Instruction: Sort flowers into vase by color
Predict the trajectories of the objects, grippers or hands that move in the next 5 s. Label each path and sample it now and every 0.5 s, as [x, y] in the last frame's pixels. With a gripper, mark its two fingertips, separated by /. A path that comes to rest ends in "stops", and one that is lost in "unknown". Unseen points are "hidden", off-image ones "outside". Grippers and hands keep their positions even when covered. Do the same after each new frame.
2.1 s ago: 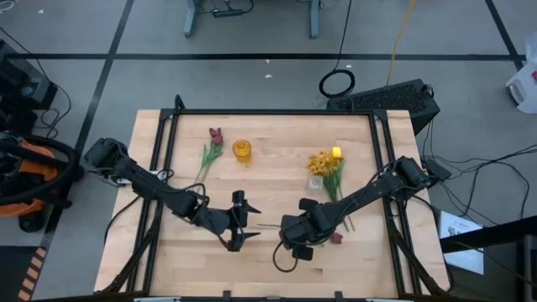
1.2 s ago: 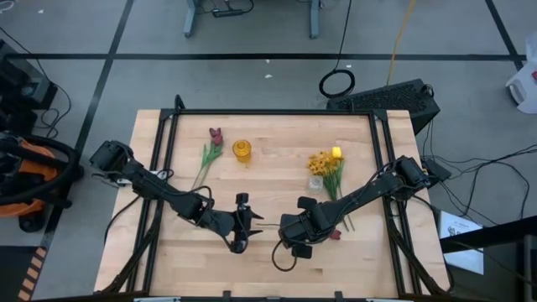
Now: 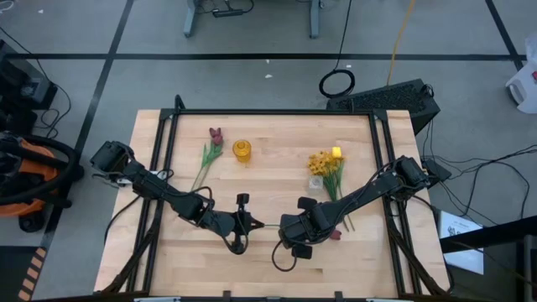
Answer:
red tulip: [302, 229] [297, 223] [276, 185] [276, 188] [277, 213] [276, 236] [276, 235] [276, 240] [276, 241] [265, 243] [254, 243]
robot's left gripper: [264, 225]/[264, 225] [253, 216]/[253, 216] [226, 191]/[226, 191] [210, 183]/[210, 183] [217, 217]/[217, 218] [205, 228]/[205, 228] [205, 229]/[205, 230] [203, 231]/[203, 231] [205, 232]/[204, 232] [204, 233]/[203, 243] [186, 220]/[186, 243]
robot's right gripper: [297, 229]/[297, 229] [297, 228]/[298, 221] [276, 250]/[277, 242] [239, 238]/[241, 229] [236, 223]/[237, 212] [244, 241]/[243, 228] [244, 241]/[244, 229] [243, 239]/[243, 227] [244, 235]/[244, 232] [242, 235]/[242, 234] [232, 242]/[232, 242]

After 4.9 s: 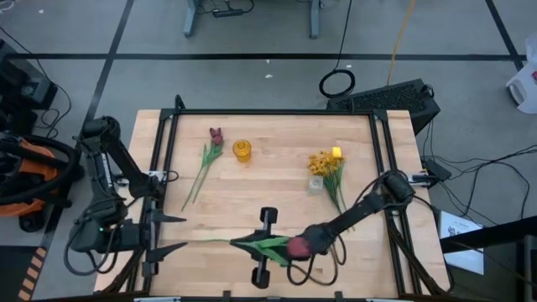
red tulip: [256, 245] [248, 237] [247, 235] [246, 233] [245, 231] [244, 233] [243, 236] [221, 206] [201, 143] [207, 133] [213, 123]
robot's left gripper: [186, 219]/[187, 242] [210, 225]/[209, 248] [244, 230]/[241, 250] [250, 231]/[247, 246] [251, 232]/[249, 247] [251, 232]/[248, 247] [250, 237]/[249, 241] [233, 204]/[233, 205] [217, 144]/[217, 144] [219, 121]/[219, 121] [223, 120]/[223, 120]
robot's right gripper: [232, 241]/[232, 241] [238, 240]/[238, 240] [239, 243]/[239, 243] [241, 240]/[241, 240] [242, 237]/[242, 237] [243, 237]/[243, 237] [243, 238]/[243, 238] [256, 242]/[258, 234] [258, 244]/[260, 235] [253, 236]/[256, 228] [253, 232]/[255, 224]

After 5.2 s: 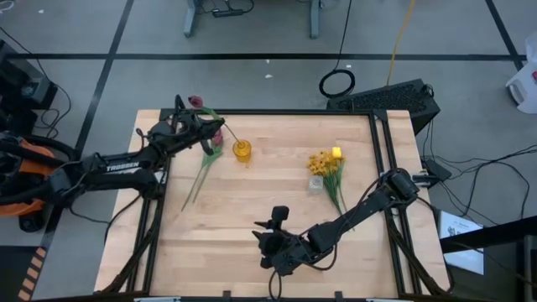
red tulip: [215, 119] [217, 117] [218, 117] [219, 118] [220, 122] [219, 130] [220, 131] [221, 134] [221, 126] stops
robot's left gripper: [224, 120]/[225, 120] [227, 119]/[228, 120] [230, 123]/[230, 124] [229, 122]/[229, 123] [230, 124]/[231, 125] [230, 130]/[234, 133] [233, 140]/[237, 145] [224, 156]/[229, 161] [208, 167]/[213, 171] [194, 166]/[200, 171] [198, 168]/[203, 173]

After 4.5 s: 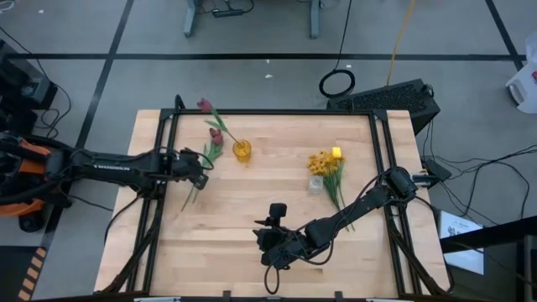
red tulip: [203, 164] [203, 164] [206, 169] [210, 178] [214, 186] [222, 195] [232, 203] [242, 212] [246, 217] [247, 218] [246, 212]
robot's left gripper: [194, 166]/[200, 171] [198, 168]/[203, 173] [196, 167]/[201, 170] [199, 169]/[199, 169] [202, 182]/[203, 182] [224, 206]/[224, 206] [231, 202]/[231, 202] [242, 219]/[242, 219] [246, 219]/[246, 219] [244, 221]/[243, 227] [235, 217]/[236, 234]
robot's right gripper: [253, 229]/[255, 221] [253, 229]/[255, 221] [253, 229]/[255, 221] [253, 229]/[255, 221] [253, 229]/[255, 221] [248, 233]/[249, 225] [242, 229]/[243, 220] [239, 227]/[239, 218] [238, 225]/[239, 218] [238, 220]/[238, 219] [238, 217]/[238, 217]

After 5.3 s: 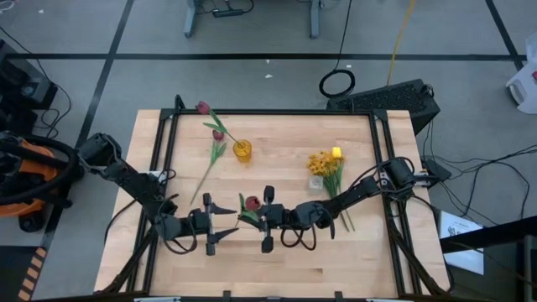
red tulip: [248, 212] [248, 213] [251, 217] [250, 219] [249, 221] [251, 222] [251, 223] [251, 223] [250, 225] [252, 199] [254, 166]
robot's left gripper: [237, 213]/[238, 230] [241, 217]/[241, 224] [240, 222]/[240, 222] [239, 226]/[239, 226] [239, 228]/[239, 228] [239, 228]/[239, 229] [239, 229]/[239, 230] [241, 228]/[241, 228] [241, 226]/[241, 226] [226, 202]/[232, 217] [232, 191]/[237, 207]
robot's right gripper: [239, 216]/[239, 216] [239, 216]/[239, 216] [239, 223]/[239, 218] [241, 225]/[241, 213] [241, 226]/[242, 213] [242, 225]/[242, 220] [242, 229]/[241, 221] [242, 228]/[241, 221] [241, 225]/[241, 224] [243, 208]/[243, 207] [252, 154]/[252, 154]

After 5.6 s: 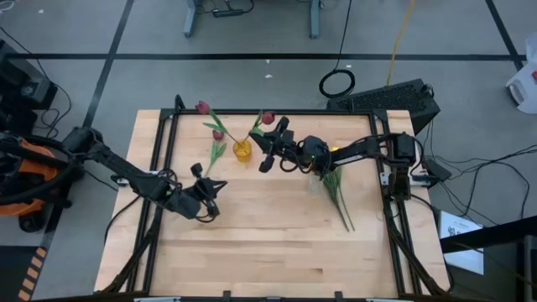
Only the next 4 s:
robot's left gripper: [227, 182]/[227, 183] [223, 183]/[224, 185] [223, 184]/[223, 184] [223, 184]/[223, 184] [223, 184]/[223, 184] [224, 185]/[224, 186] [221, 184]/[222, 185] [212, 174]/[213, 175] [207, 167]/[213, 172]
robot's right gripper: [250, 131]/[250, 131] [252, 127]/[252, 127] [252, 125]/[252, 125] [251, 128]/[251, 128] [249, 131]/[249, 131] [245, 133]/[247, 130] [246, 138]/[252, 132] [253, 150]/[261, 141] [263, 177]/[269, 166]

